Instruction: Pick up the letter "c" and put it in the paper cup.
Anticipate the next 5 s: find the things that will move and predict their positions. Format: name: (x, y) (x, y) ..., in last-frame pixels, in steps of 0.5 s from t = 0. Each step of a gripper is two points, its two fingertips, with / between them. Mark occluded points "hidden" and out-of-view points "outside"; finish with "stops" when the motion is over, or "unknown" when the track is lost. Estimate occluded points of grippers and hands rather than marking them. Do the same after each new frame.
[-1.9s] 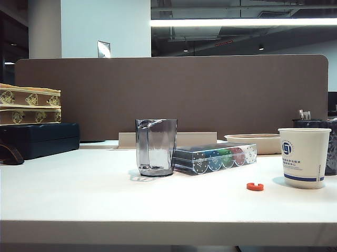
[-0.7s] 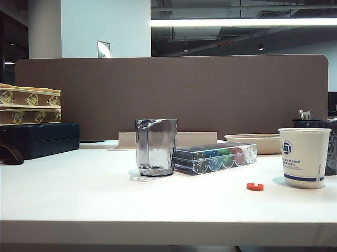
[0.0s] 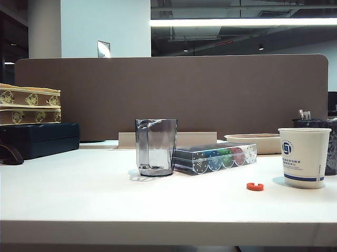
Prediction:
robot's left gripper: outside outside outside (42, 28)/(46, 25) (84, 54)/(88, 52) (106, 73)/(112, 70) (165, 83)/(173, 81) (211, 117)/(220, 118) (230, 122)/(239, 123) (239, 137)/(253, 137) (243, 175)/(259, 179)
robot's right gripper: outside outside outside outside (335, 38)/outside (311, 57)/(320, 60) (319, 30)/(329, 30) (335, 11)/outside (336, 10)/outside (329, 12)/outside (332, 14)/outside

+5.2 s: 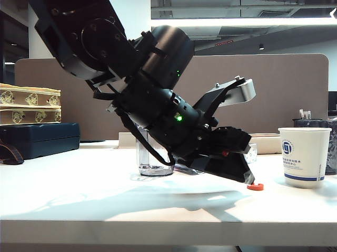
red letter c: (255, 187) (255, 187) (255, 187) (255, 187) (255, 187) (256, 188) (257, 188) (257, 188) (257, 188) (257, 187) (261, 149)
robot's left gripper: (238, 177)/(254, 182) (242, 169)/(258, 173) (246, 175)/(262, 179) (246, 183)/(263, 188) (254, 185)/(271, 189) (255, 184)/(272, 189) (255, 187)/(272, 191) (254, 189)/(271, 193) (255, 190)/(266, 193) (255, 188)/(264, 191) (263, 144)/(272, 145)
robot's right gripper: (333, 18)/outside (332, 19)/outside (336, 20)/outside (332, 21)/outside (334, 22)/outside (335, 22)/outside outside outside outside outside outside

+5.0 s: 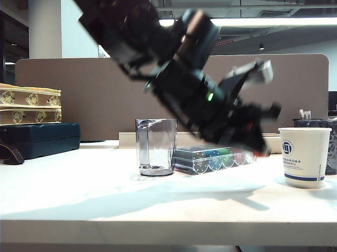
red letter c: (260, 153) (271, 113) (298, 105) (301, 118) (302, 119) (303, 123) (299, 126) (299, 122) hidden hidden hidden
robot's left gripper: (260, 152)/(269, 153) (272, 109)/(280, 109) (298, 103)/(308, 101) (301, 107)/(310, 106) (302, 115)/(313, 114) (295, 117)/(319, 116) (288, 124)/(310, 125) (289, 117)/(310, 117) (282, 128)/(305, 130) (270, 82)/(292, 82) (237, 33)/(246, 31)

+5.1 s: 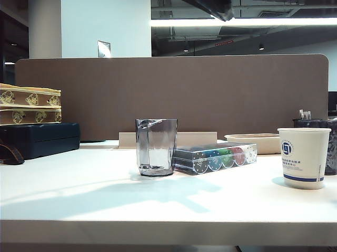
robot's left gripper: (228, 21)/(232, 20) (188, 5)/(189, 4) outside (40, 1)/(41, 0) outside (19, 46)/(21, 46) outside (10, 82)/(12, 82) outside outside outside

